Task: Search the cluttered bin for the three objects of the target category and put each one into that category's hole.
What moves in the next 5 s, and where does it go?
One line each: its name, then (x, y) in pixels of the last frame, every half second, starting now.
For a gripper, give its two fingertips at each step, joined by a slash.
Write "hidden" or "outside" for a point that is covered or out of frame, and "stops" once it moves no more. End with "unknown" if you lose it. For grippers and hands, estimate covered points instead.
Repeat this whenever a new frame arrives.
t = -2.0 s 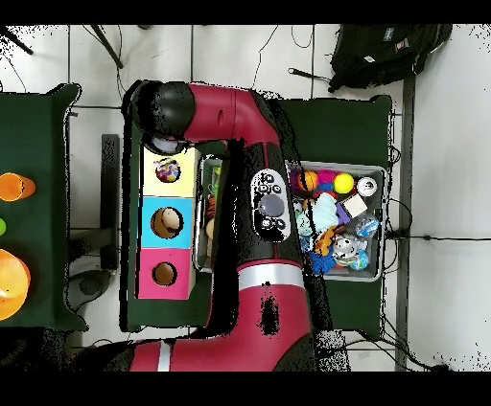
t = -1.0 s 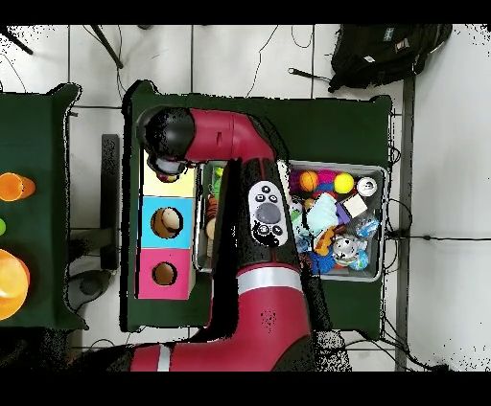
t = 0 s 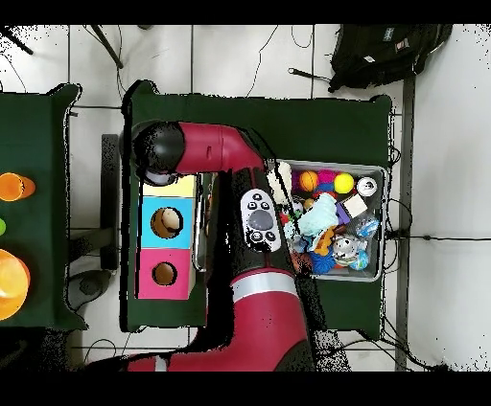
gripper: (171, 164)/(171, 164) (165, 162)/(165, 162) (166, 160)/(166, 160) (169, 157)/(169, 157) (175, 154)/(175, 154) (184, 151)/(184, 151) (184, 156)/(184, 156) (182, 156)/(182, 156) (172, 151)/(172, 151) (165, 150)/(165, 150) (160, 152)/(160, 152)

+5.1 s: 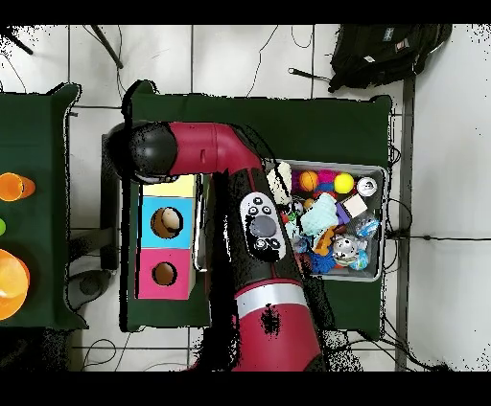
gripper: (160, 151)/(160, 151) (161, 153)/(161, 153) (162, 158)/(162, 158) (163, 158)/(163, 158) (163, 160)/(163, 160) (163, 162)/(163, 162) (163, 162)/(163, 162) (163, 161)/(163, 161) (164, 161)/(164, 161) (165, 161)/(165, 161) (182, 167)/(182, 167)

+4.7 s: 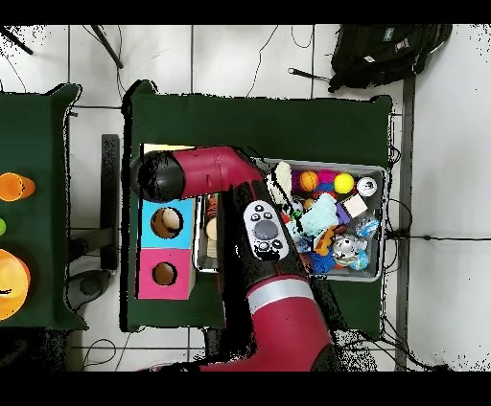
gripper: (174, 164)/(174, 164) (182, 170)/(182, 170) (182, 170)/(182, 170) (182, 170)/(182, 170) (182, 170)/(182, 170) (182, 171)/(182, 171) (182, 173)/(182, 173) (182, 173)/(182, 173) (182, 175)/(182, 175) (192, 184)/(192, 184) (198, 183)/(198, 183)

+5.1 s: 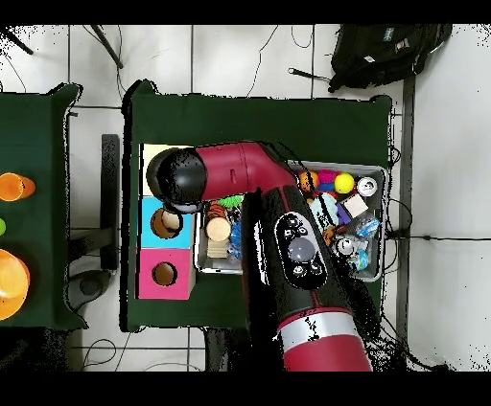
gripper: (198, 183)/(198, 183) (187, 184)/(187, 184) (169, 180)/(169, 180) (159, 168)/(159, 168) (161, 152)/(161, 152) (163, 145)/(163, 145) (165, 146)/(165, 146) (171, 146)/(171, 146) (182, 148)/(182, 148) (182, 158)/(182, 158) (173, 169)/(173, 169)

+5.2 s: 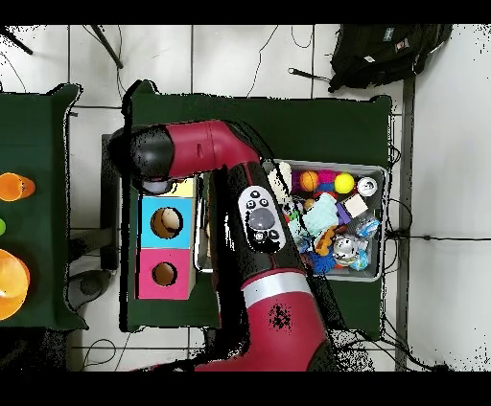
gripper: (169, 172)/(169, 172) (162, 179)/(162, 179) (161, 178)/(161, 178) (162, 179)/(162, 179) (162, 178)/(162, 178) (162, 178)/(162, 178) (162, 178)/(162, 178) (162, 171)/(162, 171) (164, 160)/(164, 160) (167, 149)/(167, 149) (175, 143)/(175, 143)

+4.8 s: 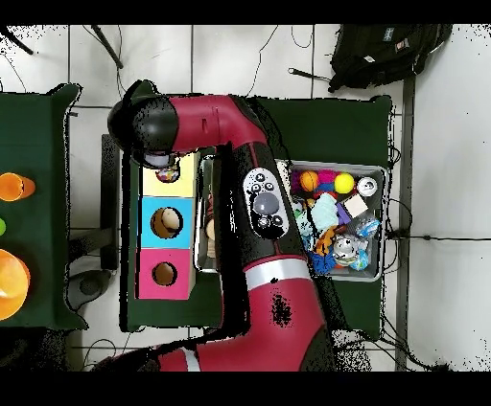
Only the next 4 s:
gripper: (172, 145)/(172, 145) (176, 140)/(176, 140) (188, 133)/(188, 133) (215, 112)/(215, 112) (236, 91)/(236, 91) (249, 86)/(249, 86) (257, 79)/(257, 79) (253, 73)/(253, 73) (253, 68)/(253, 68)

